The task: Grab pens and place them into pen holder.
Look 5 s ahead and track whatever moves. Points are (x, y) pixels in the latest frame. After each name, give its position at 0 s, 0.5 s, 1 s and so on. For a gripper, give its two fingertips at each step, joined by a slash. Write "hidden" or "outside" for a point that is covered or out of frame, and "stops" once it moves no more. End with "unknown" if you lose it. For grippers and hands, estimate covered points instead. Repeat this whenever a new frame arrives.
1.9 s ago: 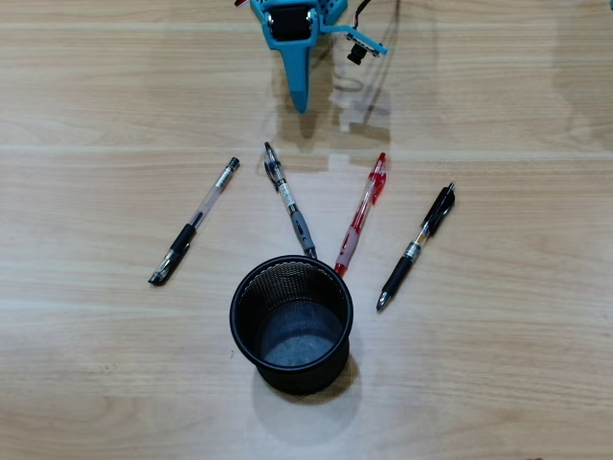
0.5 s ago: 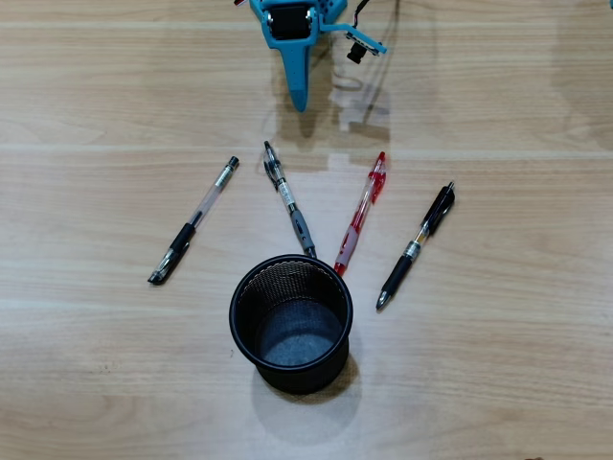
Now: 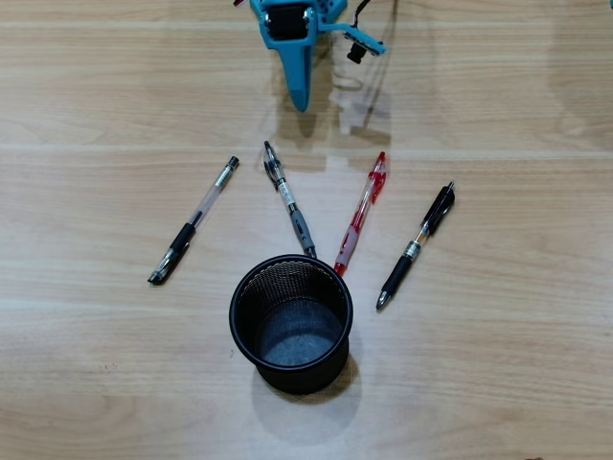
clear pen with black cap: (194, 221) (194, 221) (194, 221) (194, 221) (194, 221) (194, 221) (192, 220) (193, 218) (175, 196) (190, 165) (254, 121)
blue robot gripper: (301, 110)/(304, 109) (299, 92)/(306, 93) (284, 108)/(292, 110) (257, 134)/(267, 137) (215, 168)/(235, 174) (188, 190)/(221, 200) (176, 206)/(210, 217) (179, 216)/(200, 224) (165, 195)/(183, 202) (182, 164)/(200, 169) (244, 118)/(268, 122)

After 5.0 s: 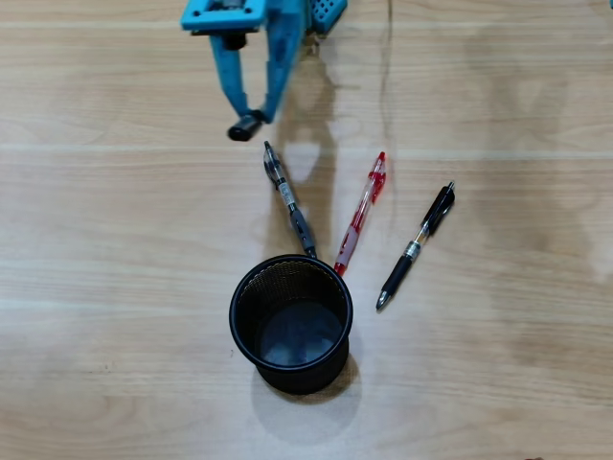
clear pen with black cap: (254, 121) (321, 145) (294, 249) (276, 311) (265, 345) (271, 326) (278, 308) stops
pen with gray grip: (291, 203) (291, 203) (291, 203) (291, 203) (291, 203) (291, 203) (291, 203) (291, 203) (291, 203) (285, 192) (275, 175)
blue robot gripper: (244, 118)/(268, 122) (308, 154)/(334, 151) (280, 249)/(303, 247) (254, 292)/(289, 290) (230, 299)/(284, 296) (259, 231)/(295, 229) (287, 164)/(306, 162) (284, 164)/(305, 159) (265, 182)/(300, 171) (255, 182)/(293, 171) (255, 170)/(284, 162)

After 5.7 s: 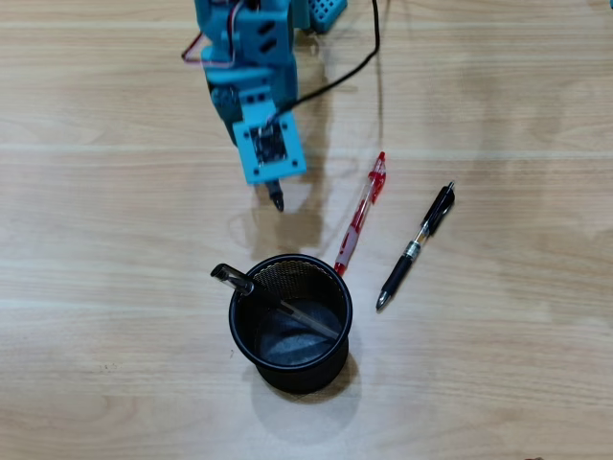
pen with gray grip: (262, 149) (272, 121) (287, 143) (290, 190) (281, 297) (259, 331) (253, 333) stops
blue robot gripper: (254, 153)/(272, 149) (255, 128)/(280, 125) (273, 164)/(298, 164) (277, 214)/(303, 214) (264, 295)/(306, 293) (273, 278)/(319, 276) (348, 209)/(361, 210) (386, 154)/(399, 154) (377, 178)/(397, 176) (346, 196)/(377, 196) (331, 217)/(377, 215)

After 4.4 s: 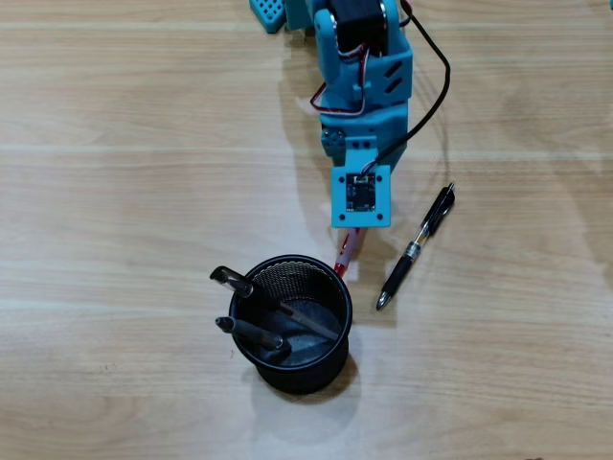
red pen: (360, 217) (360, 217) hidden (369, 218) (344, 165) (330, 100) (306, 57) (310, 132) (306, 212) (303, 279) (303, 296)
blue robot gripper: (349, 192)/(377, 192) (334, 213)/(377, 212) (337, 221)/(374, 222) (360, 222)/(376, 223) (334, 171)/(352, 172) (318, 115)/(341, 114) (291, 63)/(319, 61) (296, 132)/(326, 131) (291, 215)/(319, 214) (287, 284)/(314, 283) (288, 301)/(314, 299)

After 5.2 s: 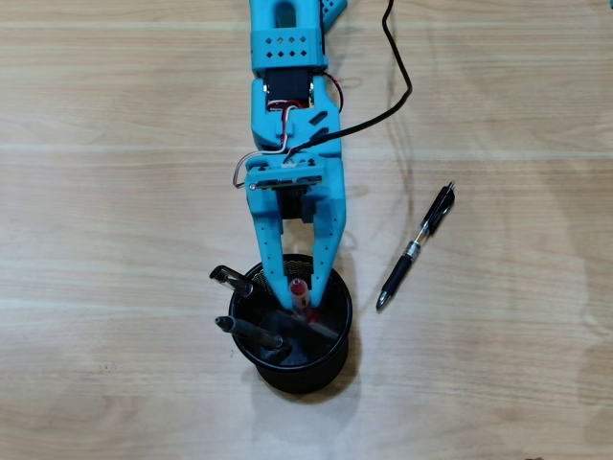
red pen: (304, 303) (290, 330) (290, 341) stops
black retractable pen: (416, 246) (416, 246) (416, 246) (416, 246) (416, 246) (416, 246) (422, 250) (426, 252) (424, 253) (400, 202) (342, 195)
blue robot gripper: (288, 308)/(314, 306) (329, 262)/(355, 258) (394, 200)/(405, 199) (422, 190)/(439, 187) (411, 215)/(438, 212) (389, 231)/(430, 228) (405, 247)/(441, 241) (414, 249)/(441, 244) (414, 246)/(432, 243) (381, 200)/(404, 195) (322, 200)/(349, 196)

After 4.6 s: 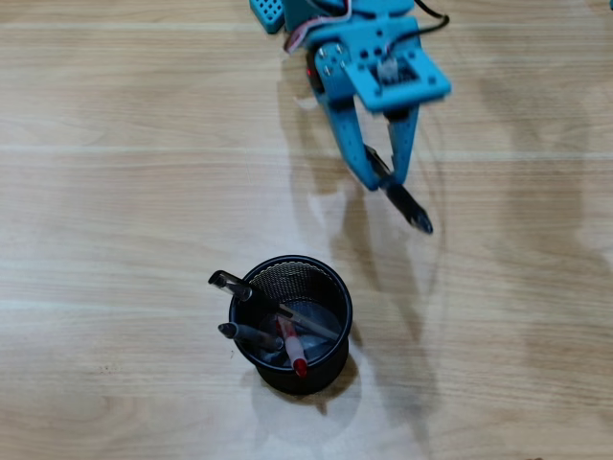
black retractable pen: (396, 189) (329, 197) (261, 204) (275, 258) (308, 324) (315, 344) stops
blue robot gripper: (374, 189)/(398, 183) (309, 202)/(337, 199) (244, 216)/(275, 215) (245, 252)/(282, 249) (263, 293)/(306, 287) (284, 261)/(303, 261) (283, 170)/(293, 173) (287, 138)/(295, 140) (295, 124)/(300, 124) (301, 113)/(304, 111) (301, 113)/(302, 110)

